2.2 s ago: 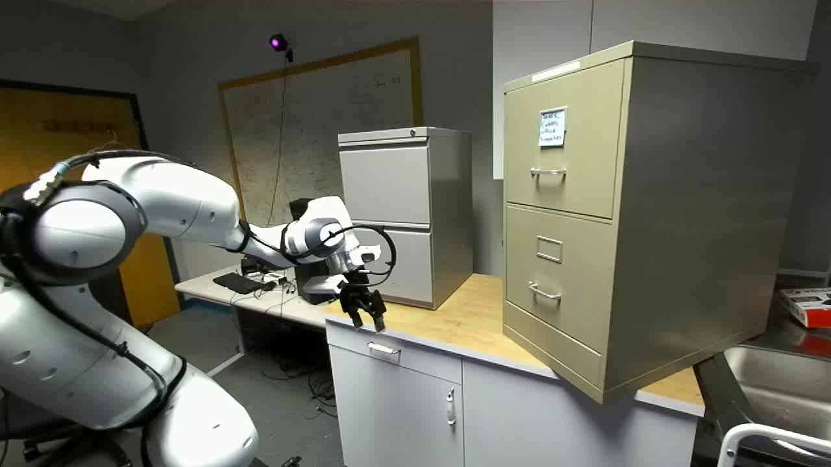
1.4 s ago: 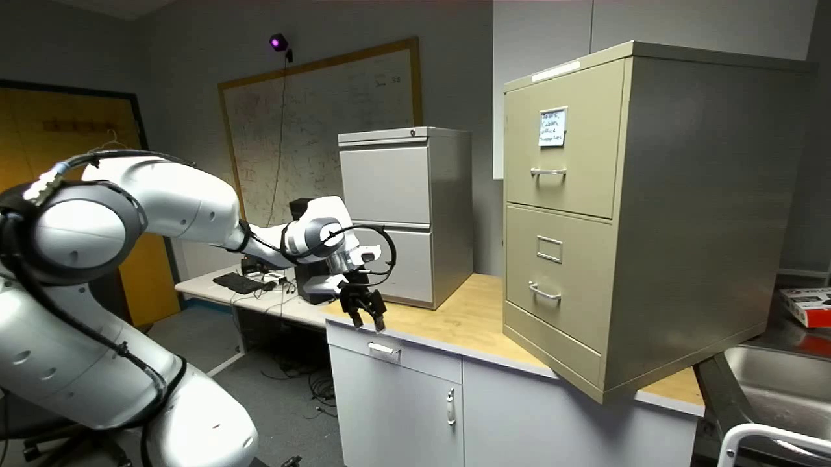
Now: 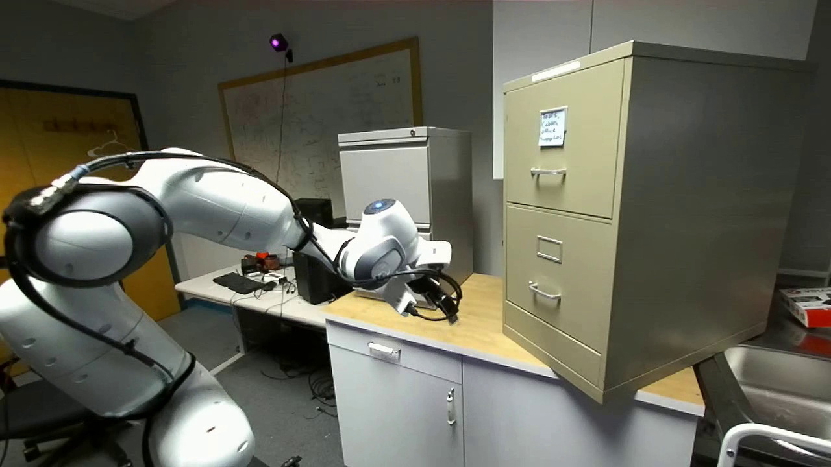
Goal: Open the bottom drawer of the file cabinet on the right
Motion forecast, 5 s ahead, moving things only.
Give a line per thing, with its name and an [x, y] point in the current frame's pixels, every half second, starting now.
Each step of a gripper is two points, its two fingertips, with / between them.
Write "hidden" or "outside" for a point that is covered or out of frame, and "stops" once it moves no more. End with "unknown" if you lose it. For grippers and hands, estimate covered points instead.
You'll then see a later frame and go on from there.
gripper: [455, 320]/[434, 304] [485, 304]/[466, 282] [509, 294]/[491, 267] [531, 296]/[513, 265] [534, 309]/[518, 278] [548, 330]/[539, 298] [544, 330]/[537, 297] [537, 321]/[530, 289] [516, 313]/[506, 282] [531, 308]/[522, 275] [543, 303]/[533, 270]

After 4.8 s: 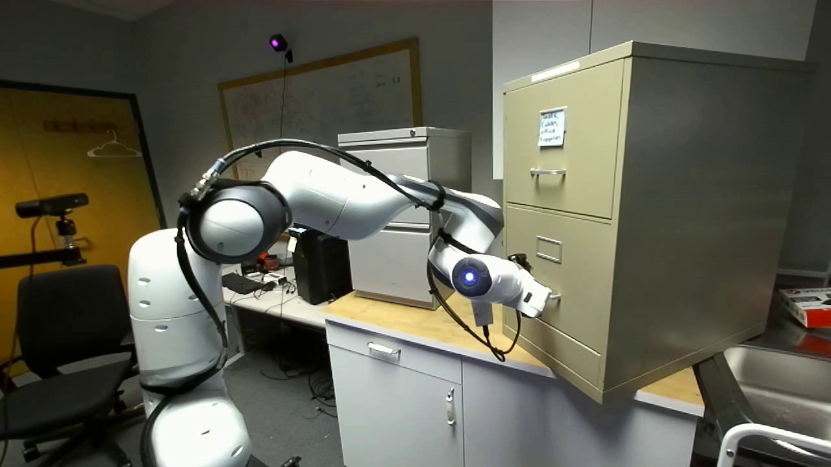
beige file cabinet drawer: [556, 275] [556, 275] [556, 275] [556, 275] [555, 276] [550, 278] [546, 280] [540, 284] [529, 289] [517, 294] [505, 298]
gripper: [539, 303]/[529, 270] [552, 308]/[542, 275] [560, 317]/[550, 285] [553, 321]/[547, 296] [550, 304]/[547, 299] [549, 302]/[547, 299] [537, 305]/[535, 303] [516, 311]/[515, 309] [492, 319]/[491, 316] [467, 327]/[466, 324] [444, 334]/[442, 330]

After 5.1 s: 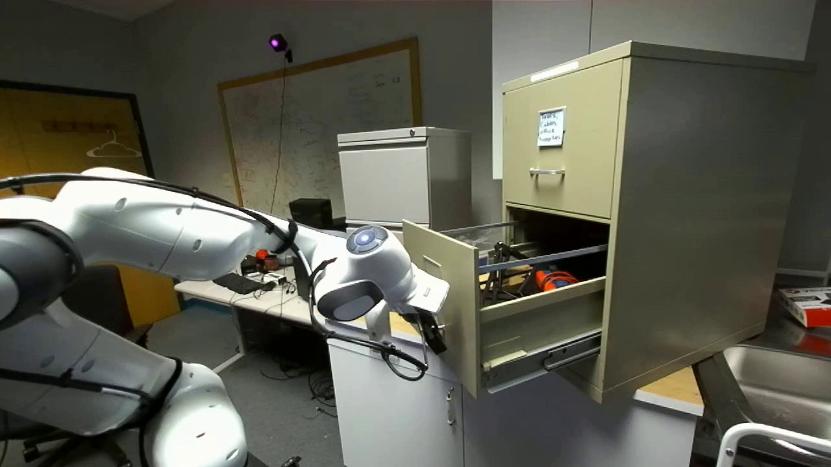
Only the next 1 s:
gripper: [439, 339]/[436, 331] [435, 350]/[427, 326] [424, 337]/[422, 312]

